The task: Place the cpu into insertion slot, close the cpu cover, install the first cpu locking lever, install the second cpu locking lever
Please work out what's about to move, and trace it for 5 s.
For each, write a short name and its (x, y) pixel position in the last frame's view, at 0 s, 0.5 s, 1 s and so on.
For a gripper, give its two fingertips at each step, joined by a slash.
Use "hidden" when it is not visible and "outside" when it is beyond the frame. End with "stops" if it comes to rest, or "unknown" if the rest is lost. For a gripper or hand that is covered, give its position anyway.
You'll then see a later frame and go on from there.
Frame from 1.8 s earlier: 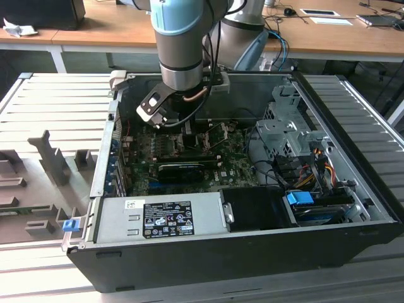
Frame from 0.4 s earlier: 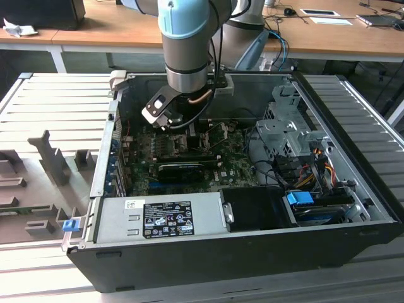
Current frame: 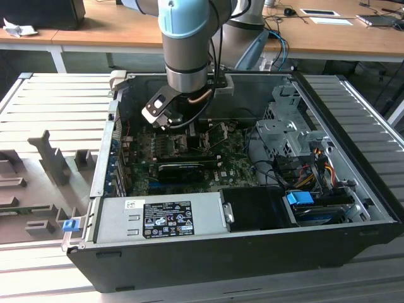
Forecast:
gripper: (194, 155)/(192, 141) (194, 155)/(192, 141) (193, 155)/(191, 141) (193, 155)/(191, 142) (193, 155)/(191, 142) (194, 155)/(192, 142) (194, 155)/(192, 142) (194, 156)/(191, 141) (194, 155)/(191, 140) (193, 151)/(192, 140) (193, 146)/(192, 144)

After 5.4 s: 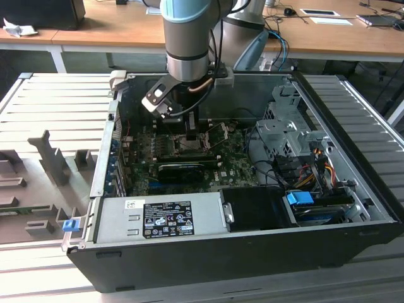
gripper: (193, 144)/(193, 144) (192, 143)/(192, 143) (192, 142)/(192, 142) (195, 141)/(195, 141) (195, 138)/(195, 138) (195, 133)/(195, 133) (195, 128)/(195, 127) (206, 127)/(206, 127) (216, 128)/(216, 128) (222, 129)/(222, 129) (232, 129)/(232, 129)

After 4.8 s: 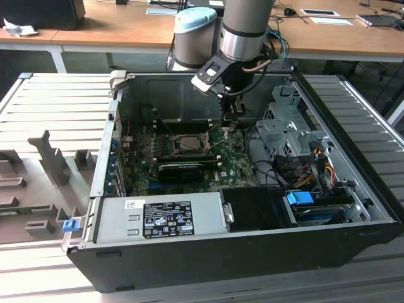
metal CPU socket cover: (217, 136) (217, 136) (217, 136) (217, 136) (216, 135) (214, 134) (208, 133) (200, 136) (190, 143) stops
gripper: (227, 129)/(227, 129) (234, 130)/(234, 130) (237, 131)/(237, 131) (237, 134)/(237, 134) (232, 134)/(232, 134) (228, 135)/(228, 134) (217, 135)/(217, 135) (208, 136)/(208, 136) (206, 138)/(206, 138) (200, 139)/(200, 139) (195, 139)/(195, 139)

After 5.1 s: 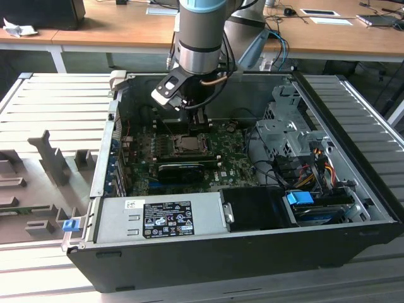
gripper: (194, 139)/(194, 139) (193, 139)/(193, 139) (193, 137)/(193, 136) (193, 130)/(193, 130) (194, 123)/(194, 123) stops

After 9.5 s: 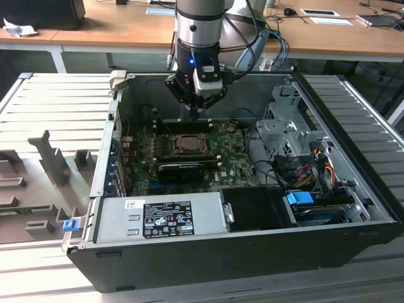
gripper: (195, 124)/(195, 124) (196, 124)/(195, 124) (196, 124)/(196, 124) (196, 124)/(196, 124) (196, 123)/(195, 123) (195, 123)/(195, 124) (188, 124)/(188, 124) (183, 125)/(183, 125) (180, 127)/(180, 127) (175, 127)/(174, 127) (171, 128)/(170, 128)

